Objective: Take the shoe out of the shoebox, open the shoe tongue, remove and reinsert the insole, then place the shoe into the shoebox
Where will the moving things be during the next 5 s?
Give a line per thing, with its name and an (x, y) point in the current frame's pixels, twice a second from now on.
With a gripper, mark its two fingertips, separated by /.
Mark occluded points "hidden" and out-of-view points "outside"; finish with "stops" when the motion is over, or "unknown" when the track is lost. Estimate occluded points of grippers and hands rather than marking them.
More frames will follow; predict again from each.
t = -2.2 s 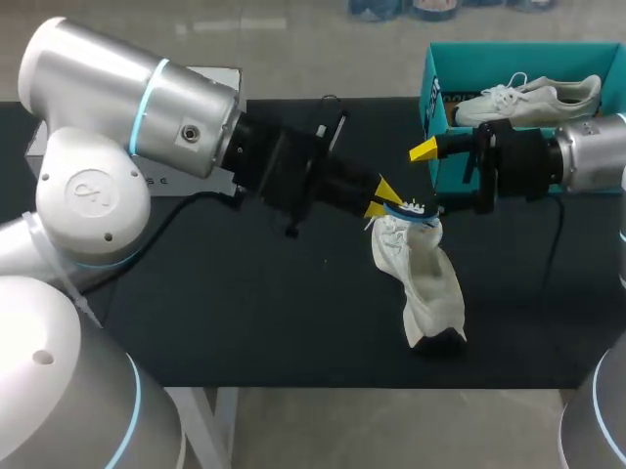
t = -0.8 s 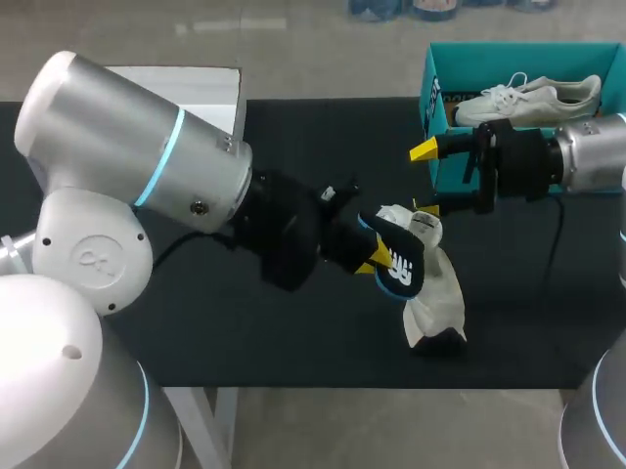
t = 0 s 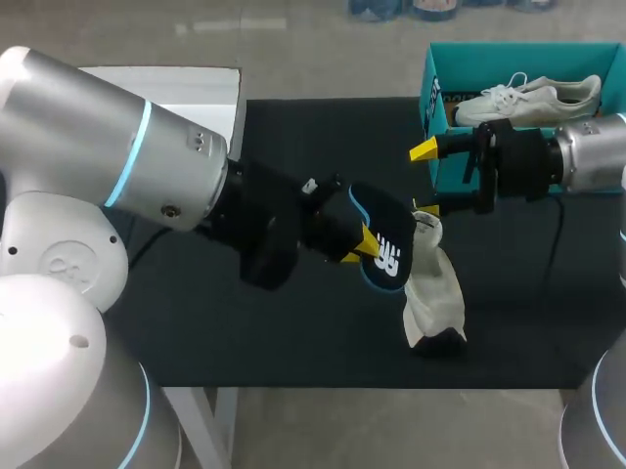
black and blue insole: (383, 234) (395, 229) (411, 224) (425, 211) (428, 206) (427, 208) stops
robot's left gripper: (375, 252)/(373, 253) (384, 246)/(382, 248) (401, 243)/(399, 244) (415, 237)/(414, 239) (412, 243)/(410, 244) (416, 244)/(399, 260) (395, 184)/(352, 224) (413, 122)/(364, 164) (435, 111)/(377, 145) (445, 89)/(383, 116) (462, 61)/(396, 64)
robot's right gripper: (410, 158)/(413, 201) (410, 158)/(413, 201) (410, 158)/(413, 201) (411, 167)/(413, 194) (411, 180)/(411, 182) stops

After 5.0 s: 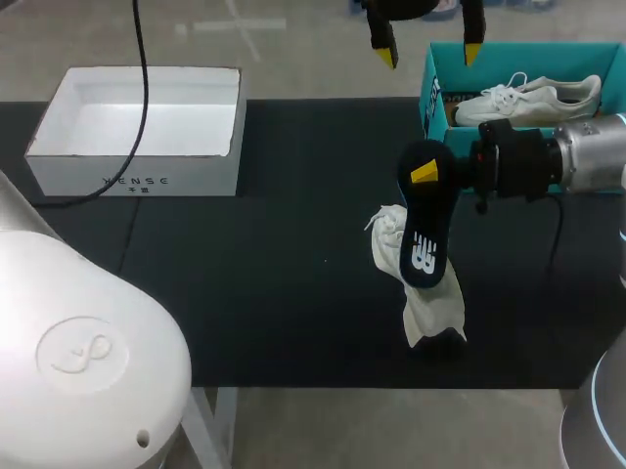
robot's left gripper: (462, 61)/(396, 64) (440, 85)/(375, 73) (415, 92)/(350, 86) (427, 83)/(361, 86) (426, 83)/(360, 87) (415, 79)/(349, 94) (378, 116)/(321, 142) (345, 119)/(306, 157) (338, 120)/(310, 161) (342, 130)/(322, 173) (368, 174)/(352, 212)

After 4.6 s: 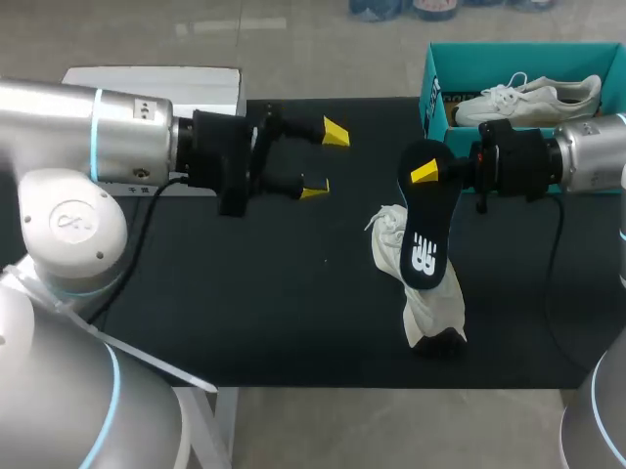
black and blue insole: (427, 212) (427, 212) (427, 212) (427, 212) (428, 212) (428, 213) (421, 212) (408, 216) (402, 216) (398, 216) (395, 216)
robot's left gripper: (346, 141)/(327, 183) (371, 179)/(355, 217) (398, 187)/(388, 223) (423, 186)/(414, 220) (418, 197)/(415, 209) (418, 204)/(418, 205) (413, 202)/(412, 204) (396, 206)/(396, 208) (390, 207)/(390, 208) (387, 208)/(386, 210) (385, 205)/(384, 207)
robot's right gripper: (411, 180)/(412, 182) (411, 180)/(412, 182) (411, 180)/(412, 182) (411, 180)/(412, 182) (411, 180)/(412, 182) (412, 179)/(412, 182) (440, 179)/(444, 204) (483, 204)/(495, 234) (482, 219)/(498, 242) (506, 271)/(529, 270) (509, 273)/(534, 266)

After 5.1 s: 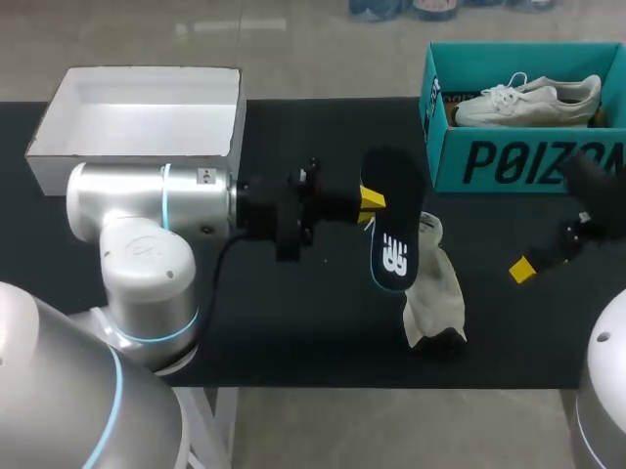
robot's right gripper: (515, 278)/(540, 269) (533, 290)/(558, 275) (533, 291)/(559, 276) (533, 290)/(559, 276) (540, 289)/(567, 276) (594, 287)/(615, 267) (607, 294)/(624, 269) (583, 287)/(602, 262) (571, 261)/(594, 235) (540, 249)/(564, 221) (548, 233)/(572, 206)

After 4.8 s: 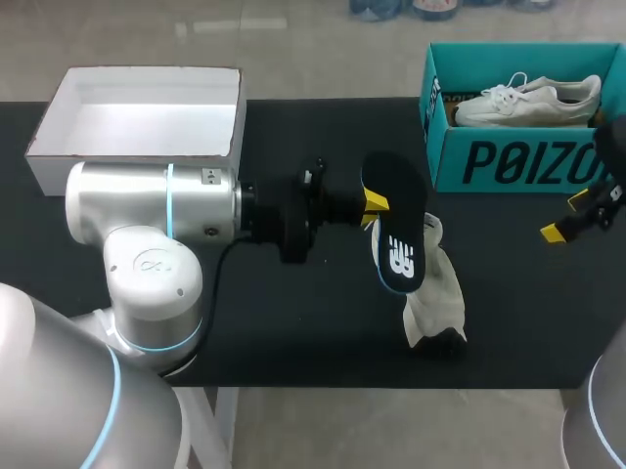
black and blue insole: (397, 219) (397, 219) (397, 219) (409, 239) (425, 263) (424, 289) (444, 298) (455, 302) stops
robot's left gripper: (387, 208)/(386, 209) (387, 208)/(386, 210) (387, 208)/(386, 210) (397, 225)/(397, 227) (414, 251)/(413, 253) (410, 276)/(410, 279) (432, 285)/(431, 288) (447, 292)/(446, 294) (441, 292)/(440, 294) (436, 295)/(435, 297) (441, 292)/(441, 294)

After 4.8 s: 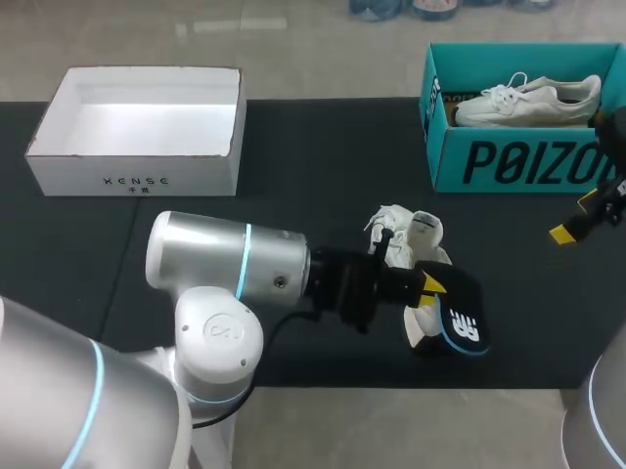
black and blue insole: (455, 304) (444, 294) (437, 283) (437, 278) (440, 278) (442, 277) (439, 273) (435, 266) (431, 270) (436, 267) (437, 265)
robot's left gripper: (443, 294)/(442, 296) (435, 291)/(434, 293) (429, 279)/(428, 281) (427, 271)/(424, 283) (434, 270)/(430, 284) (446, 276)/(445, 278) (439, 274)/(438, 277) (435, 269)/(435, 271) (428, 270)/(426, 278) (435, 252)/(425, 293) (440, 241)/(429, 283)

